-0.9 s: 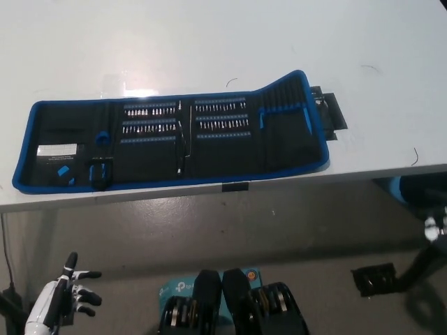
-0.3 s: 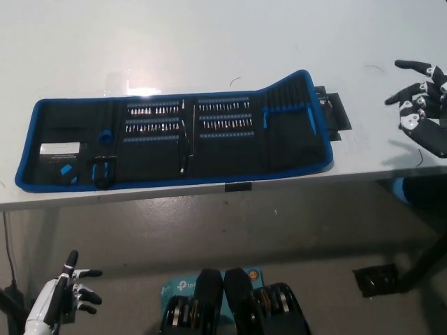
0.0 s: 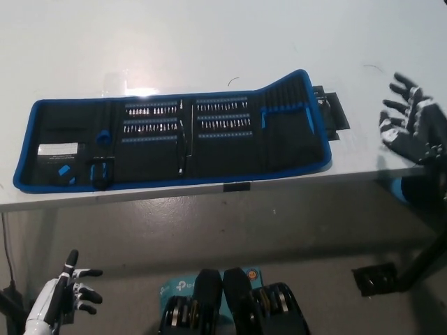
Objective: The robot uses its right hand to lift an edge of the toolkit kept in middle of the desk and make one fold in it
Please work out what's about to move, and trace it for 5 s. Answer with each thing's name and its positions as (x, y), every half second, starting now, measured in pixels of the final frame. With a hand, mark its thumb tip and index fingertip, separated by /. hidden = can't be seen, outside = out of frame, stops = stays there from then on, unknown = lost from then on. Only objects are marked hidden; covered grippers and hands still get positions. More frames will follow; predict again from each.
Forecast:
black toolkit case with blue trim: (175, 137) (175, 137) (170, 138) (170, 138) (169, 139) (168, 139) (160, 143) (148, 145) (137, 147) (138, 153) (139, 155)
left robot hand: (75, 251)/(102, 272) (74, 248)/(101, 268) (73, 248)/(101, 269) (73, 248)/(101, 269) (73, 248)/(101, 269) (75, 241)/(103, 261) (82, 231)/(108, 251) (88, 227)/(113, 246) (95, 226)/(119, 247) (102, 220)/(127, 242) (103, 219)/(127, 241)
right robot hand: (383, 112)/(396, 75) (354, 140)/(372, 115) (339, 131)/(360, 108) (319, 131)/(342, 111) (309, 137)/(330, 116) (307, 139)/(325, 122) (299, 141)/(311, 128) (268, 136)/(278, 125) (214, 135)/(222, 117) (198, 158)/(196, 134) (207, 170)/(196, 141)

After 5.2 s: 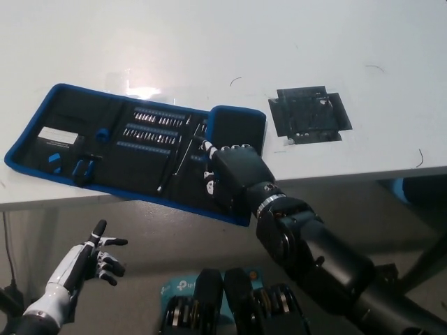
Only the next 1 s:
left robot hand: (103, 221)/(126, 242) (101, 229)/(126, 253) (100, 235)/(125, 258)
right robot hand: (208, 170)/(194, 137) (203, 179)/(204, 119) (205, 91)/(216, 32)

